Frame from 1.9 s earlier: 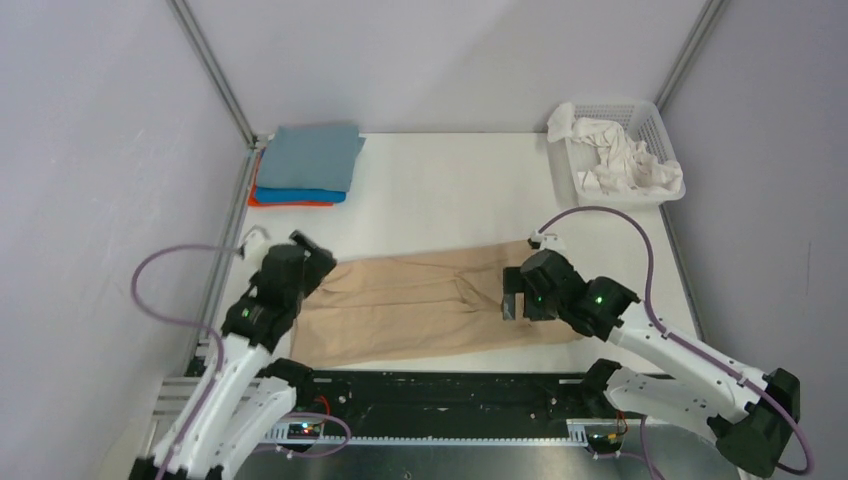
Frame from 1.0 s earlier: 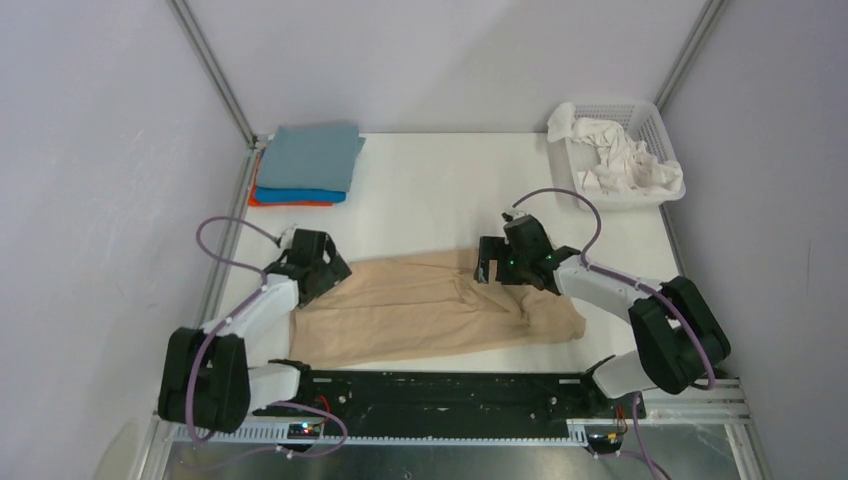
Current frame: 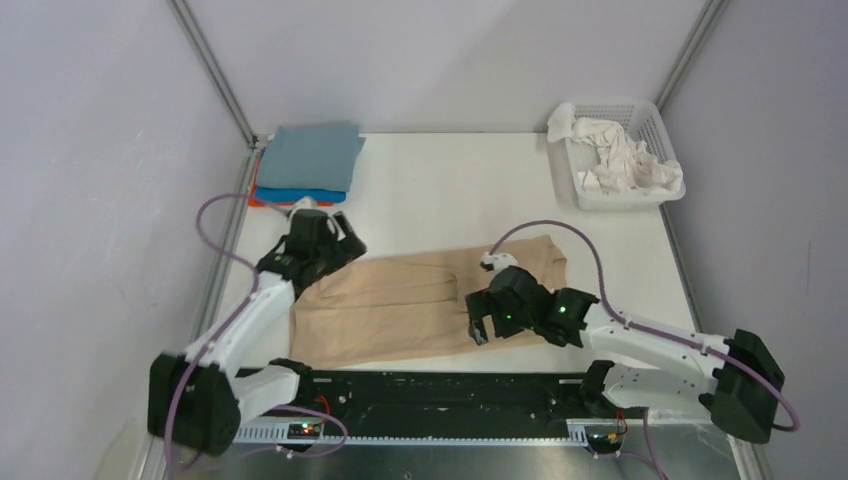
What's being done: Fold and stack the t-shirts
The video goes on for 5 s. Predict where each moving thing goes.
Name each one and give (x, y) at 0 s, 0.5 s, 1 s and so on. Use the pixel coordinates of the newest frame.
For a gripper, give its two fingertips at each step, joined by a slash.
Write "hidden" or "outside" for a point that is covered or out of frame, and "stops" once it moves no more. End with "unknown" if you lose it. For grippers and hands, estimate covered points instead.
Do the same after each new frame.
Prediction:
tan t-shirt: (429, 304) (428, 293) (429, 275) (428, 259) (423, 256) (423, 253) (423, 253) (423, 253) (423, 254) (423, 263) (426, 252)
robot's left gripper: (332, 265)/(363, 247) (368, 278)/(397, 263) (400, 270)/(427, 251) (409, 296)/(438, 278) (382, 288)/(415, 276) (326, 334)/(359, 319) (339, 341)/(358, 331) (364, 332)/(364, 332) (361, 343)/(361, 343) (356, 356)/(356, 356) (363, 318)/(363, 318)
robot's right gripper: (471, 332)/(505, 319) (500, 296)/(531, 310) (494, 207)/(522, 222) (459, 172)/(484, 185) (464, 176)/(495, 181) (434, 291)/(464, 272) (431, 318)/(460, 295) (430, 361)/(446, 331) (429, 376)/(436, 351) (427, 373)/(427, 373) (431, 332)/(431, 332)

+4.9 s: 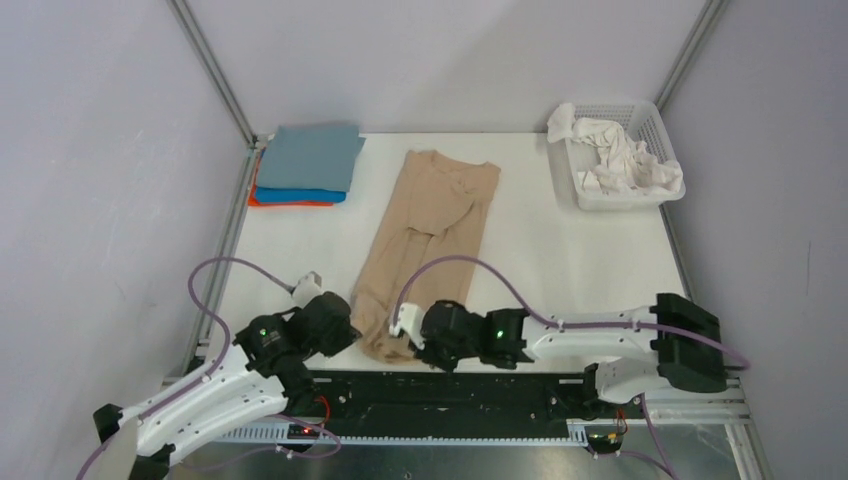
tan t-shirt: (425, 256) (429, 238) (429, 229) (429, 226) (429, 225) (431, 222) (433, 220) (434, 219) (431, 260) (409, 292) (407, 285)
robot's left gripper: (358, 334)/(358, 334) (383, 262)/(383, 262) (398, 220)/(398, 220) (403, 208)/(403, 208) (372, 211)/(405, 199) (347, 273)/(378, 257) (358, 277)/(378, 263) (370, 261)/(370, 261) (349, 278)/(349, 278) (319, 286)/(319, 286) (333, 255)/(333, 255)
robot's right gripper: (425, 357)/(425, 357) (455, 282)/(455, 282) (463, 251)/(463, 251) (466, 230)/(466, 230) (460, 224)/(490, 207) (440, 297)/(459, 267) (446, 313)/(458, 287) (447, 296)/(451, 288) (425, 330)/(425, 330) (396, 366)/(396, 366) (419, 318)/(419, 318)

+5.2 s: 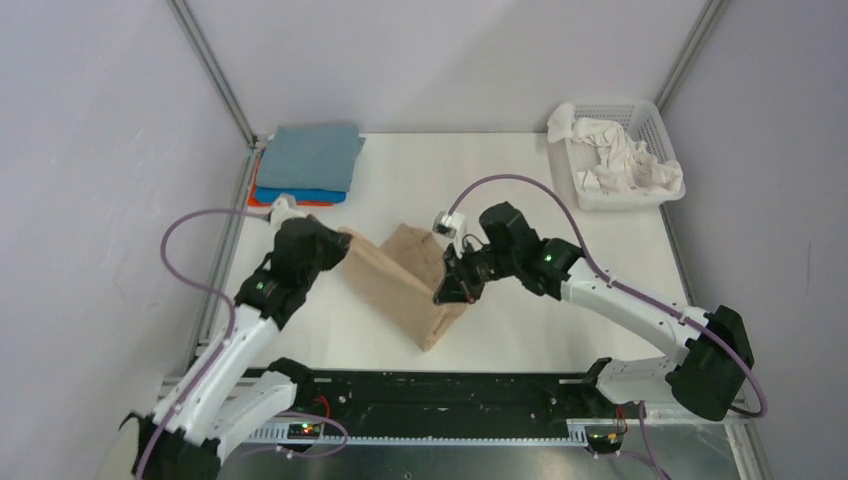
tan t-shirt: (408, 281) (418, 264) (424, 253) stops
robot's left gripper: (346, 236)/(346, 236) (391, 200)/(391, 200) (419, 192)/(419, 192) (414, 192)/(441, 178) (396, 219)/(423, 208) (385, 251)/(411, 238) (387, 260)/(416, 246) (393, 224)/(420, 210) (388, 226)/(413, 210) (385, 226)/(413, 214) (380, 263)/(408, 249)
robot's right gripper: (434, 301)/(434, 301) (465, 269)/(465, 269) (478, 260)/(478, 260) (475, 251)/(504, 247) (436, 250)/(460, 251) (441, 234)/(467, 239) (435, 221)/(461, 225) (438, 231)/(460, 235) (451, 247)/(477, 253) (435, 256)/(461, 255) (445, 272)/(473, 274)

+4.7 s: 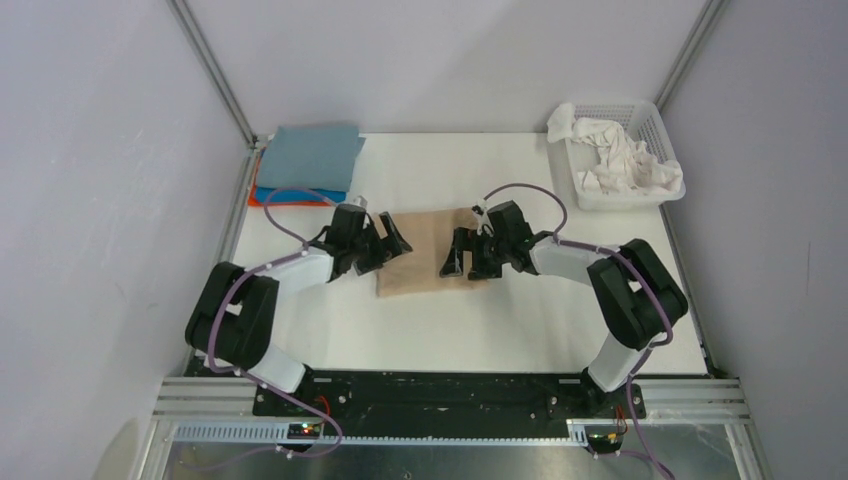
tan t-shirt: (431, 252) (430, 252) (431, 252) (434, 251) (423, 241) (386, 187) (350, 155) (332, 130) (322, 129) (312, 140) (305, 149)
robot's left gripper: (383, 263)/(410, 249) (357, 235)/(388, 221) (355, 250)/(386, 238) (383, 254)/(405, 250) (392, 238)/(392, 238) (362, 159)/(362, 159) (331, 130)/(331, 130) (316, 94)/(316, 94) (307, 106)/(307, 106) (284, 113)/(285, 113) (253, 127)/(290, 124)
robot's right gripper: (441, 274)/(468, 276) (478, 233)/(511, 234) (538, 236)/(573, 250) (545, 239)/(581, 254) (549, 242)/(586, 257) (558, 243)/(595, 260) (567, 243)/(605, 260) stops

